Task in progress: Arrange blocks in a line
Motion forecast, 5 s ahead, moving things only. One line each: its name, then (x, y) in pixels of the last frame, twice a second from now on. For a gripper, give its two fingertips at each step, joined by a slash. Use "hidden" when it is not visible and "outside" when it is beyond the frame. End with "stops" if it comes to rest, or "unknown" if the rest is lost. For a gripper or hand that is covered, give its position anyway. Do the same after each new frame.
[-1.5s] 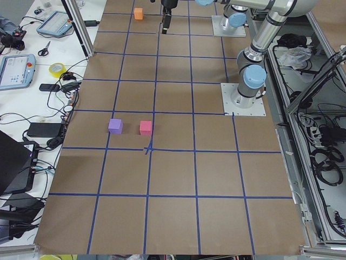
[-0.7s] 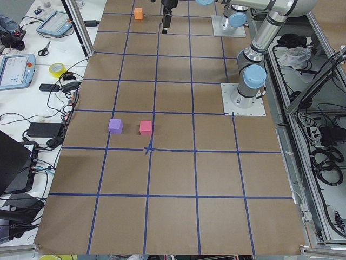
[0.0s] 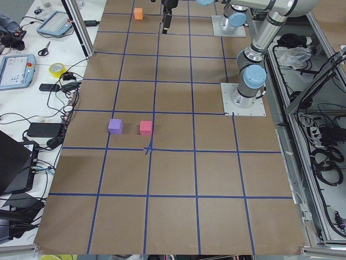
robot's right gripper: outside outside outside outside outside outside outside outside outside outside (134, 8)/(135, 1)

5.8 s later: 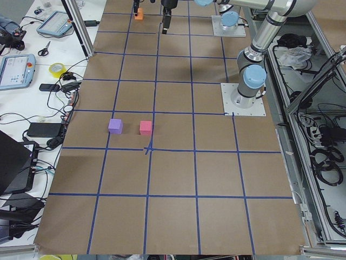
orange block: (138, 14) (137, 21) (136, 29) (134, 37) (137, 44) (139, 52) (140, 56) stops
robot's left gripper: (164, 35)/(164, 24) (164, 34)/(164, 24) (164, 34)/(164, 24) (164, 34)/(163, 24) (161, 35)/(161, 25) (162, 42)/(163, 32) (163, 48)/(163, 39) (153, 56)/(154, 48) (146, 61)/(144, 50) (143, 63)/(144, 53) (138, 61)/(140, 51)
robot's right gripper: (136, 18)/(138, 12) (137, 16)/(138, 12) (132, 19)/(133, 15) (133, 39)/(134, 35) (136, 53)/(137, 48) (138, 57)/(139, 53) (139, 59)/(140, 54) (138, 50)/(139, 43) (140, 22)/(141, 15) (151, 4)/outside outside

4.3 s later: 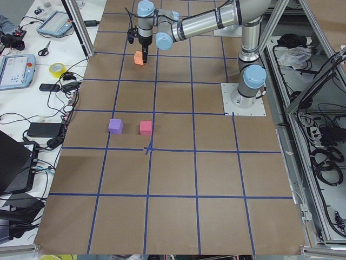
orange block: (140, 58) (140, 58) (140, 58) (140, 58) (140, 58) (140, 58) (137, 66) (132, 81) (126, 96) (126, 105) (126, 113)
robot's left gripper: (145, 63)/(145, 52) (140, 61)/(142, 51) (138, 61)/(141, 51) (135, 57)/(138, 48) (135, 60)/(139, 51) (137, 63)/(140, 55) (137, 62)/(139, 57) (128, 71)/(129, 67) (125, 100)/(126, 94) (125, 124)/(126, 118) (123, 125)/(126, 118)
robot's right gripper: (145, 9)/(147, 2) (156, 1)/outside outside outside stops

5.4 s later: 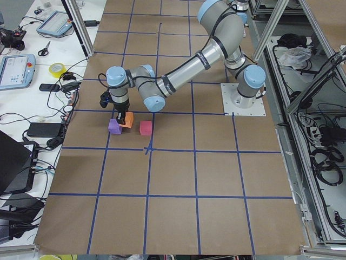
orange block: (126, 120) (128, 121) (129, 123) (131, 125) (132, 126) stops
robot's left gripper: (124, 124)/(126, 117) (126, 126)/(128, 119) (127, 128)/(128, 120) (129, 129)/(130, 122) (130, 131)/(131, 124) (131, 133)/(132, 125) (132, 134)/(133, 127) (130, 136)/(133, 123) (125, 129)/(129, 116) (120, 115)/(125, 103) (133, 86)/(137, 74)

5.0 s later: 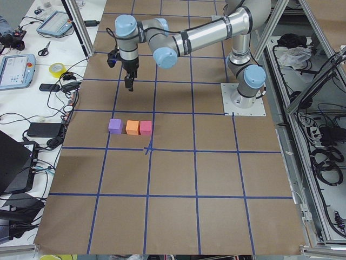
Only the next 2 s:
robot's left gripper: (132, 90)/(135, 78) (149, 49)/(149, 39) (158, 30)/(160, 20) (161, 30)/(163, 20) (161, 30)/(163, 20)

